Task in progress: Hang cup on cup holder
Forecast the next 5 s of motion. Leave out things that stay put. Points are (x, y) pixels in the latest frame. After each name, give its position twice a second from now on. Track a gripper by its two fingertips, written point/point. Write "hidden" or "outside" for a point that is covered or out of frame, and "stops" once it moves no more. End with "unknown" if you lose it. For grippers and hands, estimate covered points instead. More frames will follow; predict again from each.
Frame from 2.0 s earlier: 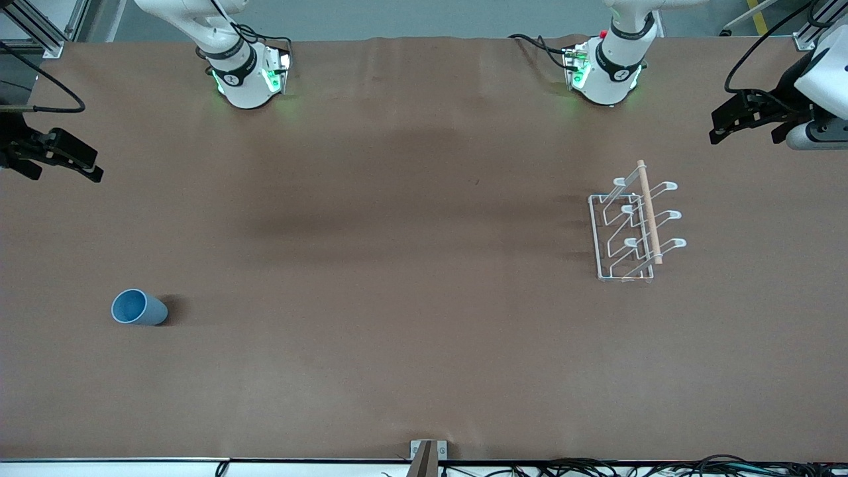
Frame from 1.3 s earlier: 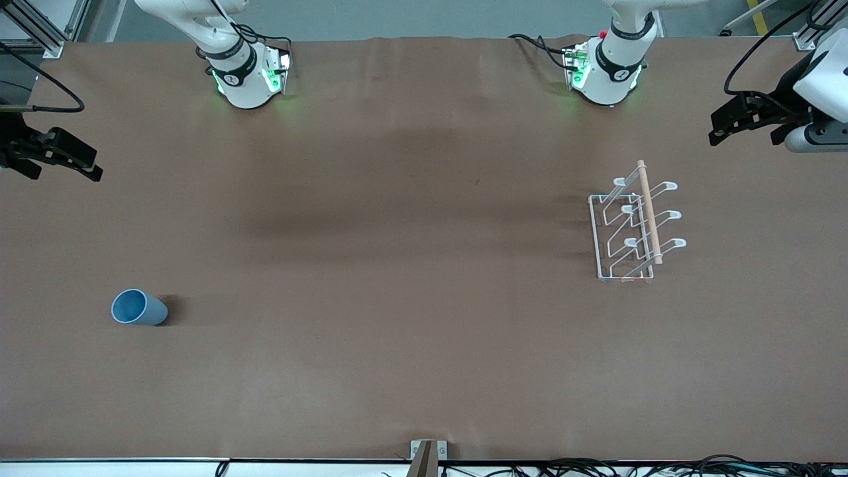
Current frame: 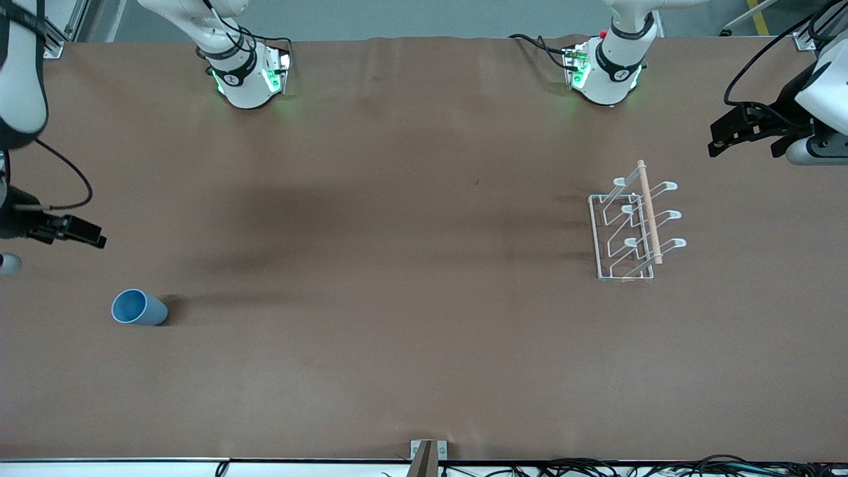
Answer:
blue cup: (139, 307) (139, 307) (139, 307) (139, 307) (139, 307) (146, 304) (156, 300) (166, 295) (240, 245) (329, 192) (388, 163)
robot's left gripper: (713, 152)/(770, 152) (712, 152)/(769, 153) (711, 153)/(768, 153) (710, 151)/(767, 151) (710, 150)/(767, 150) (710, 150)/(768, 150) (710, 150)/(767, 150) (709, 149)/(767, 150) (688, 153)/(742, 157) (574, 149)/(614, 170) (489, 126)/(527, 166)
robot's right gripper: (54, 240)/(101, 244) (94, 270)/(134, 272) (98, 283)/(135, 287) (97, 304)/(133, 308) (100, 302)/(134, 306) (110, 302)/(139, 306) (126, 306)/(129, 307) (134, 303)/(136, 303) (216, 248)/(218, 248) (329, 189)/(331, 188) (383, 170)/(384, 170)

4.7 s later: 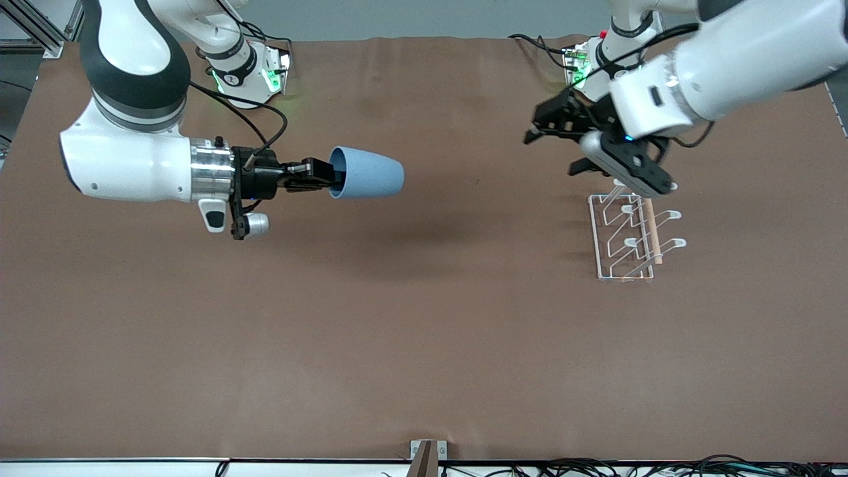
blue cup: (366, 174) (404, 156) (428, 145) (429, 145) (429, 146) (429, 154) (463, 171) (513, 192) (569, 207) (619, 218) (647, 224)
robot's left gripper: (527, 140)/(568, 169) (469, 125)/(504, 171) (440, 120)/(468, 168) (433, 121)/(455, 170) (424, 129)/(442, 175) (422, 138)/(435, 177) (436, 155)/(450, 193) (502, 181)/(516, 214) (583, 193)/(592, 228) (624, 202)/(629, 237) (652, 211)/(655, 246)
robot's right gripper: (353, 178)/(354, 178) (403, 160)/(403, 159) (419, 145)/(420, 145) (418, 147)/(419, 146) (418, 148)/(419, 148) (416, 152)/(418, 151) (403, 156)/(414, 150) (296, 217)/(314, 216) (163, 249)/(197, 252) (71, 246)/(118, 249) outside/(54, 185)

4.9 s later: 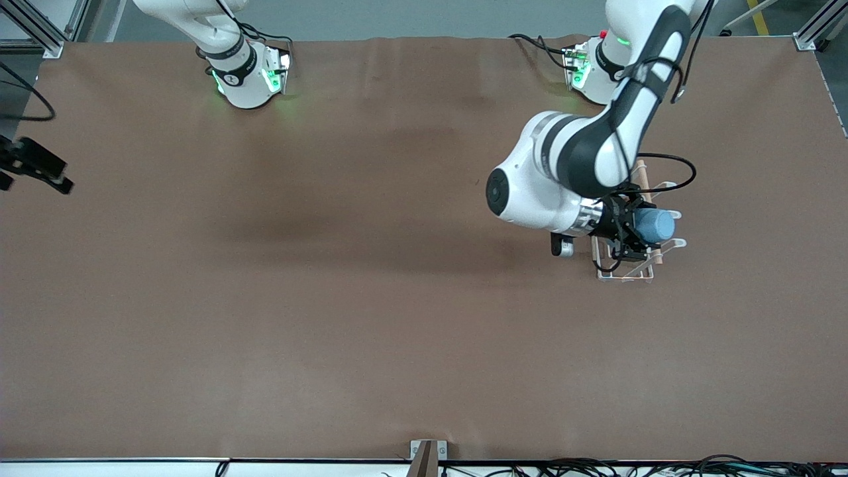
blue cup: (648, 224) (642, 224) (636, 224) (637, 225) (641, 230) (632, 240) (616, 249) hidden hidden (615, 249) (615, 249)
robot's left gripper: (653, 210)/(657, 246) (645, 218)/(650, 252) (638, 213)/(647, 242) (642, 214)/(653, 242) (654, 216)/(666, 245) (646, 223)/(657, 255) (644, 226)/(661, 261) (640, 235)/(684, 263) (619, 249)/(677, 265) (671, 216)/(733, 223) (688, 172)/(747, 175)
robot's right gripper: (12, 186)/(68, 190) outside/(52, 190) (16, 178)/(72, 182) (22, 178)/(76, 183) stops

